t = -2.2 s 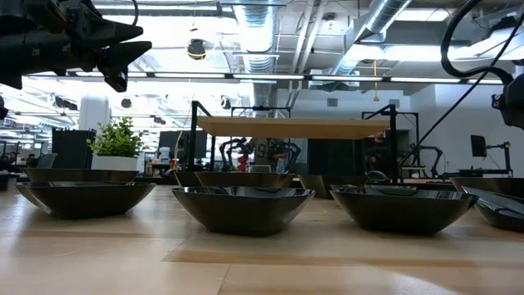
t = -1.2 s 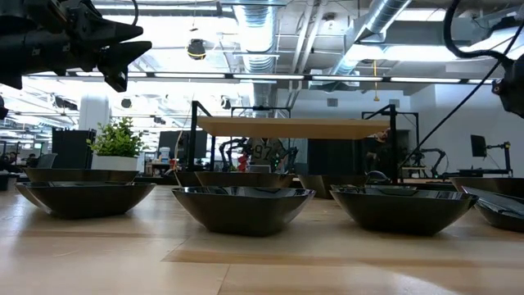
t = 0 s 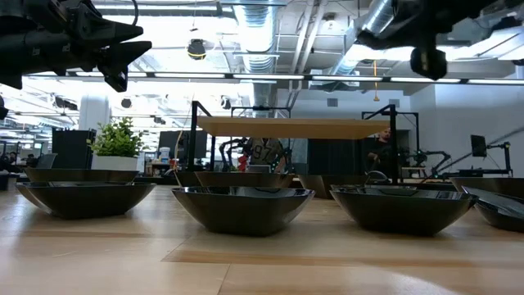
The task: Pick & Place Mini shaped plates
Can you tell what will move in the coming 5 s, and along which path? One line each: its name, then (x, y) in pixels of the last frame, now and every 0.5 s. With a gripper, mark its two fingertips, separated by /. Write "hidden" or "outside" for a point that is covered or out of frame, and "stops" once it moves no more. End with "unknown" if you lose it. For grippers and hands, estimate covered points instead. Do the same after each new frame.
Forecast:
mini black plate: (370, 40) (358, 52) (350, 83) (345, 109) (345, 114) (345, 114) (346, 116) stops
robot's right gripper: (375, 44)/(375, 44) (362, 57)/(362, 57) (344, 89)/(344, 89) (342, 116)/(342, 116) (342, 118)/(342, 118) (342, 118)/(343, 118) (341, 117)/(342, 119) (344, 111)/(345, 113) (356, 109)/(356, 109) (422, 42)/(422, 42) outside

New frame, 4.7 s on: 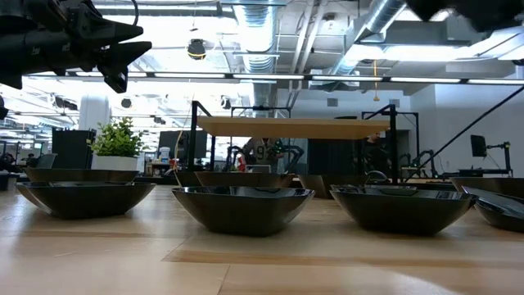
robot's right gripper: (490, 34)/(490, 34) outside outside outside outside outside outside outside outside outside outside

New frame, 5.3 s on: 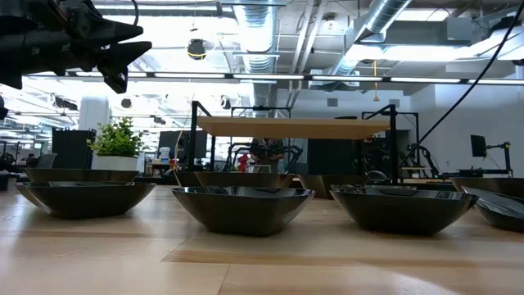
mini black plate: hidden hidden hidden hidden hidden hidden (394, 34) (377, 40) (358, 54) (344, 94) (343, 109)
robot's right gripper: outside outside outside outside outside outside (411, 42)/(411, 42) (367, 28)/(367, 28) (352, 62)/(352, 62) (342, 101)/(342, 101) (344, 114)/(344, 114)

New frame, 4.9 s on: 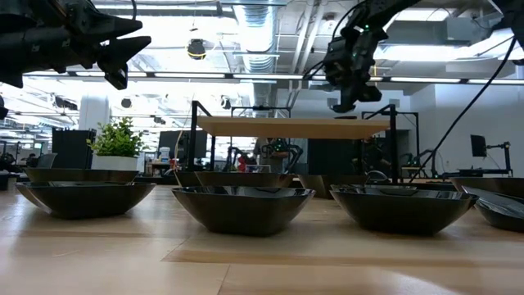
robot's right gripper: (341, 113)/(341, 113) (342, 115)/(342, 115) (344, 117)/(344, 117) (342, 117)/(343, 117) (351, 106)/(354, 108) outside (510, 28)/(515, 34) outside (510, 190)/outside outside outside

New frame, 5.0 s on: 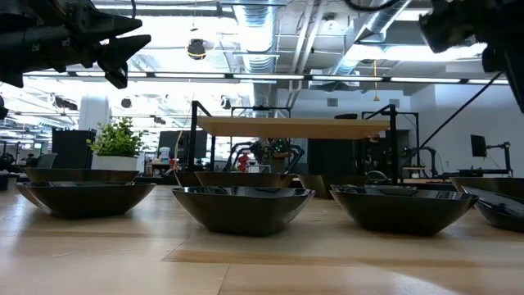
mini black plate: (511, 211) (511, 211) (511, 211) (511, 211) (511, 211) (511, 211) (511, 211) (509, 207) (506, 197) hidden (359, 49)
robot's right gripper: outside (482, 54)/(490, 72) outside outside outside (510, 198)/outside (498, 200)/(508, 208) (502, 203)/(502, 203) (487, 165)/(487, 165) outside (358, 46)/(358, 46)

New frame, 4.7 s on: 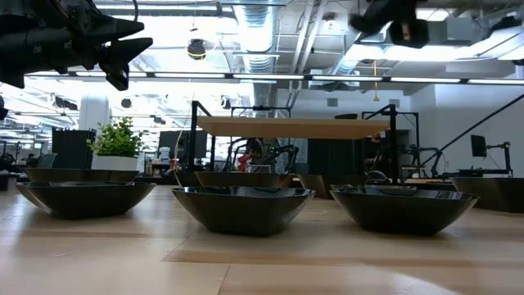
mini black plate: (363, 25) (355, 65) (347, 104) (347, 108) (347, 111) stops
robot's right gripper: (363, 27)/(363, 27) (353, 65)/(353, 65) (342, 104)/(342, 104) (340, 115)/(340, 115) (340, 114)/(341, 115) (345, 102)/(347, 104) (382, 27)/(384, 32) (477, 58)/(481, 63) outside outside outside

